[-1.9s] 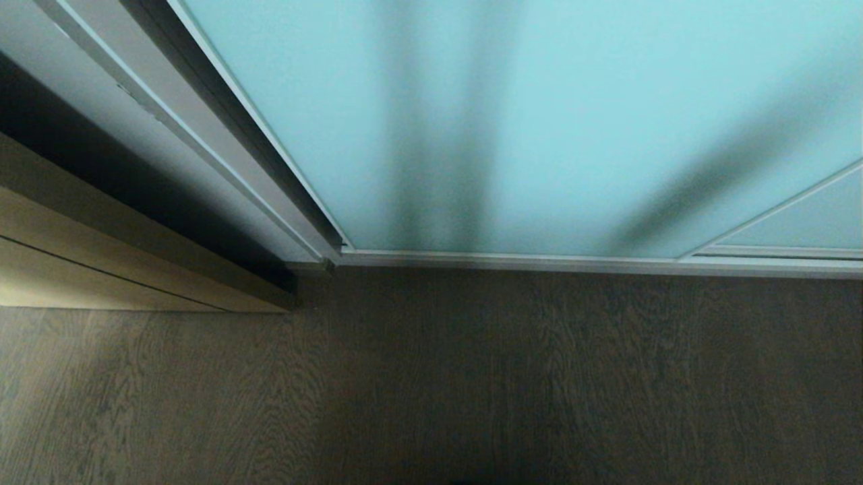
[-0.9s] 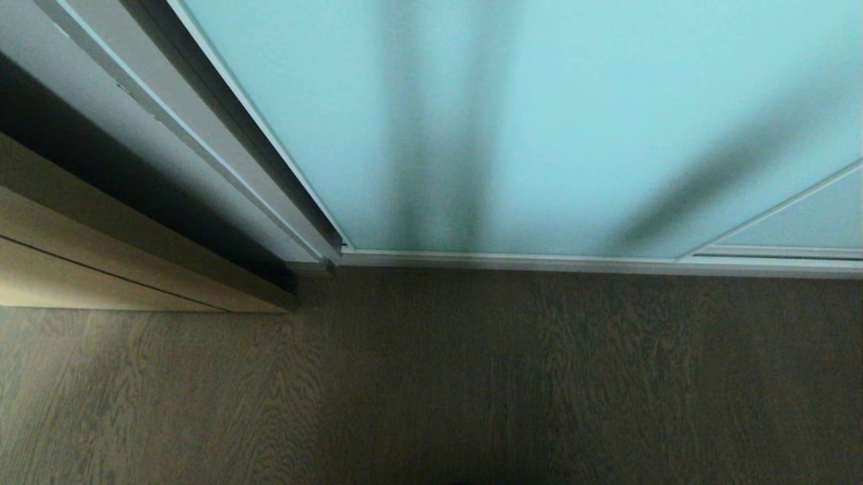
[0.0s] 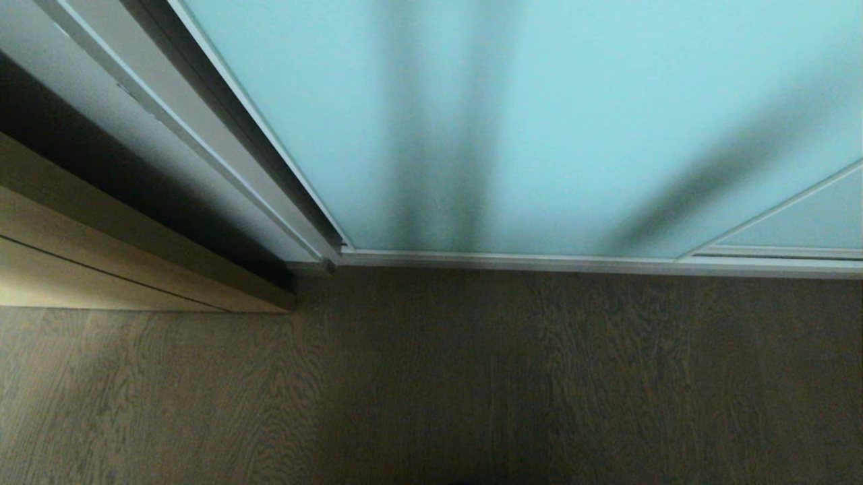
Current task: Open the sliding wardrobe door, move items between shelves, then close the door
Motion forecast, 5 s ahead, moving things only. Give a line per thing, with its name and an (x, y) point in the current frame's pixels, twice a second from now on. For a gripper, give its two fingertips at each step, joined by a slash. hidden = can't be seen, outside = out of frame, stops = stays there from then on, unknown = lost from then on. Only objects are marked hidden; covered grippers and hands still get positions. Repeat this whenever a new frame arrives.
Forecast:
robot's left gripper: outside outside outside outside outside outside outside (30, 127)/(32, 127) (72, 97)/(73, 97) (113, 85)/(114, 86) (157, 92)/(158, 92)

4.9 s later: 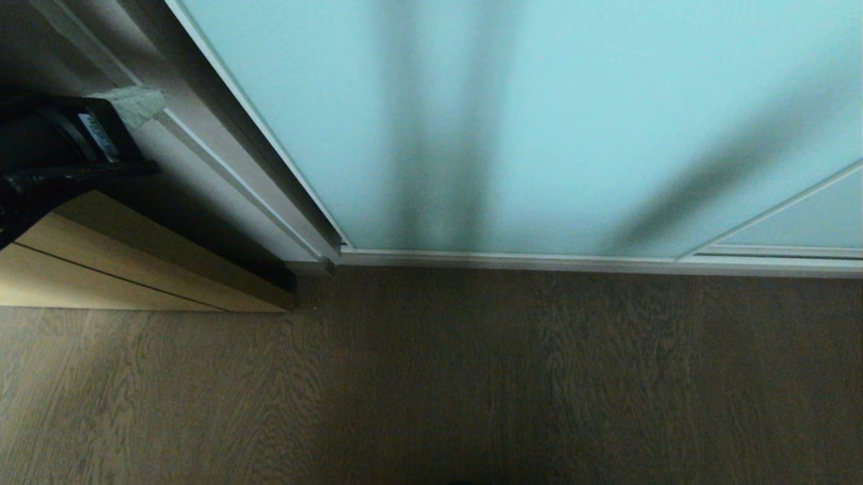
frosted light blue sliding door: (560, 116) (560, 116) (560, 116) (560, 116) (567, 117) (594, 120) (629, 125) (661, 129) (686, 132) (703, 136) (715, 139)
robot's left gripper: (151, 94)/(152, 94) (174, 83)/(175, 83) (200, 85)/(201, 85) (213, 80)/(214, 81) (243, 82)/(244, 82) (303, 97)/(304, 97) (391, 126)/(392, 126) (481, 129)/(483, 130) (573, 153)/(574, 153) (567, 135)/(569, 136) (570, 90)/(572, 90)

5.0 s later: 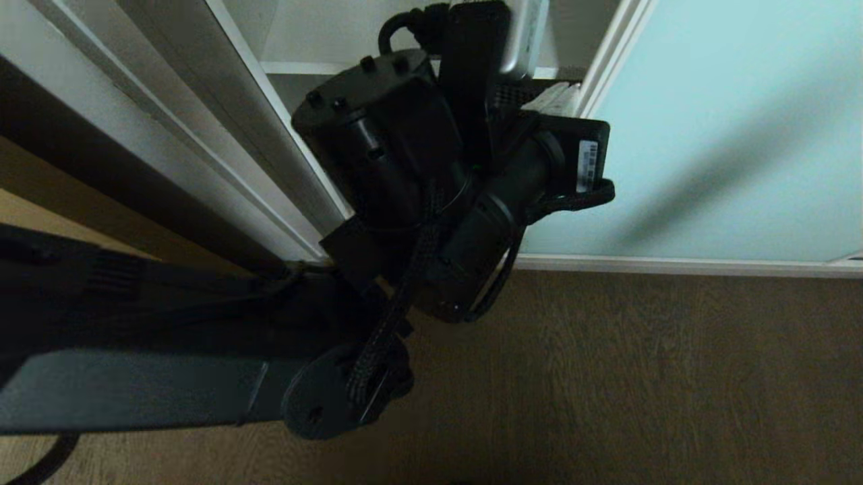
robot's left gripper: (570, 90)/(572, 90) (612, 90)/(614, 90) (640, 117)/(641, 117) (675, 159)/(676, 159) (675, 146)/(677, 147) (574, 129)/(576, 130) (227, 121)/(229, 121) outside outside outside outside

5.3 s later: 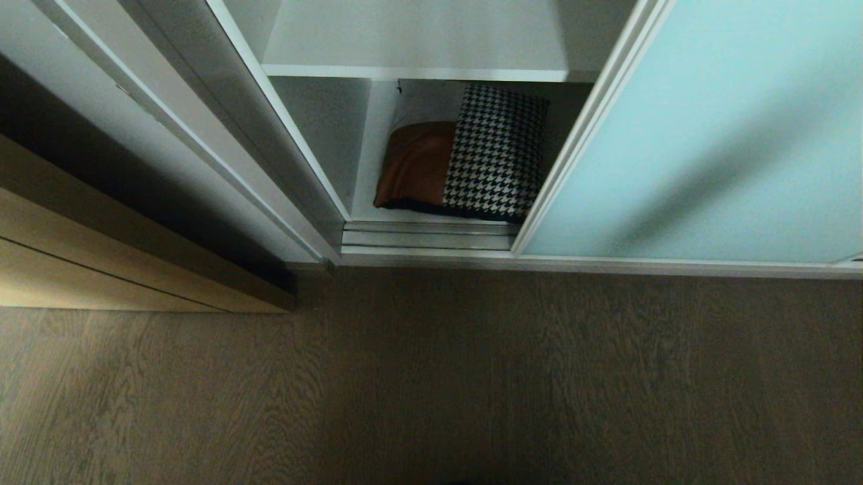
robot's right gripper: outside outside outside outside outside outside outside outside (789, 18)/(787, 20) (683, 22)/(683, 24) (622, 29)/(623, 30)

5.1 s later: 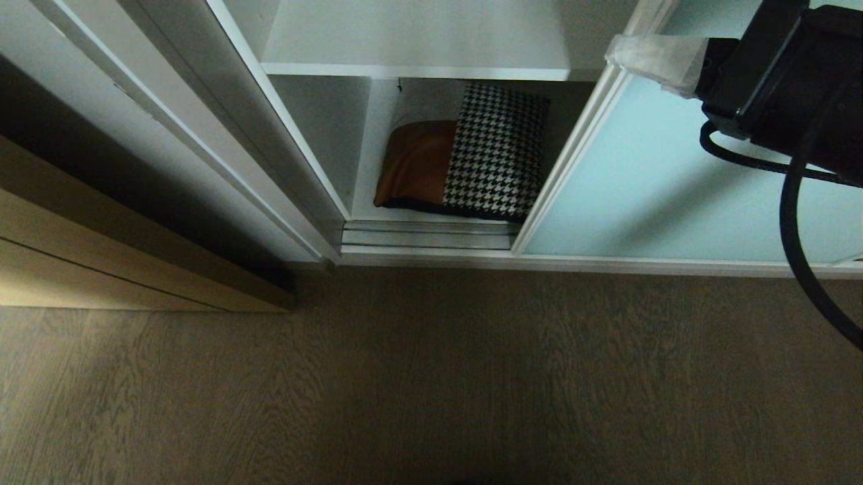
frosted light blue sliding door: (719, 141) (719, 141) (719, 141) (718, 141) (719, 141) (728, 144) (742, 149) (759, 164) (773, 182) (783, 196) (791, 209)
robot's right gripper: (619, 28)/(620, 29) (606, 15)/(607, 16) (580, 16)/(581, 17) (577, 11)/(578, 11) (599, 20)/(600, 21) (633, 15)/(634, 15) (680, 9)/(681, 10) outside outside outside outside

